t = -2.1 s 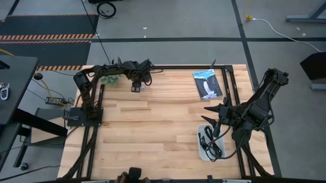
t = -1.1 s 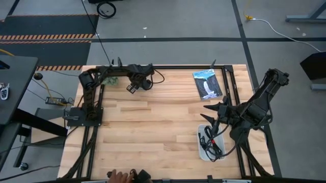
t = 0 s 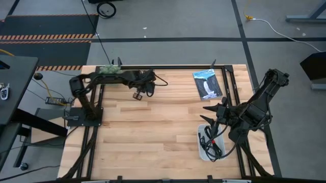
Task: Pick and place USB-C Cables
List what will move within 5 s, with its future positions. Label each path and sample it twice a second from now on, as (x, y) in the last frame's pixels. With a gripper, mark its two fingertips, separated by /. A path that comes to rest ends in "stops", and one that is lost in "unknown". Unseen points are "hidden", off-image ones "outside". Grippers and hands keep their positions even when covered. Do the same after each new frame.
light blue bundled cable: hidden (171, 99) (179, 112) (183, 120) (185, 120) (187, 120) (190, 120) hidden hidden hidden hidden
robot's left gripper: (147, 87)/(146, 89) (172, 101)/(172, 103) (180, 111)/(180, 113) (183, 119)/(182, 121) (183, 119)/(182, 121) (182, 114)/(181, 121) (168, 111)/(168, 120) (166, 118)/(165, 124) (157, 115)/(156, 121) (154, 118)/(153, 124) (153, 119)/(152, 125)
robot's right gripper: (200, 115)/(203, 108) (194, 117)/(198, 109) (186, 122)/(190, 112) (178, 121)/(182, 110) (178, 121)/(180, 113) (179, 119)/(179, 118) (187, 122)/(187, 121) (200, 126)/(200, 125) (217, 140)/(218, 140) (219, 141)/(220, 141) (215, 143)/(218, 142)

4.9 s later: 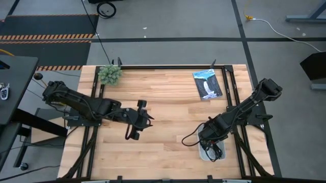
robot's left gripper: (153, 119)/(152, 125) (153, 119)/(152, 125) (153, 119)/(152, 125) (153, 119)/(152, 125) (153, 119)/(152, 125) (153, 119)/(151, 125) (153, 119)/(151, 125) (156, 123)/(154, 129) (156, 124)/(154, 129) (149, 115)/(148, 120) (137, 110)/(136, 115)
robot's right gripper: (217, 142)/(220, 140) (213, 150)/(219, 147) (206, 141)/(211, 139) (206, 150)/(212, 147) (209, 154)/(213, 151) (217, 148)/(220, 146) (217, 149)/(222, 144) (203, 130)/(208, 123) (202, 114)/(206, 109) (201, 109)/(204, 104) (204, 105)/(205, 99)

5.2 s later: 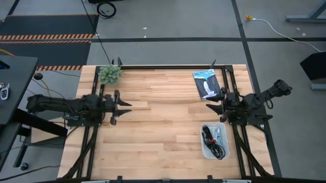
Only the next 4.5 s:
robot's left gripper: (133, 106)/(132, 111) (128, 106)/(128, 107) (128, 102)/(128, 103) stops
robot's right gripper: (205, 104)/(206, 98) (205, 105)/(205, 99) (206, 101)/(206, 95) (204, 95)/(205, 90) stops

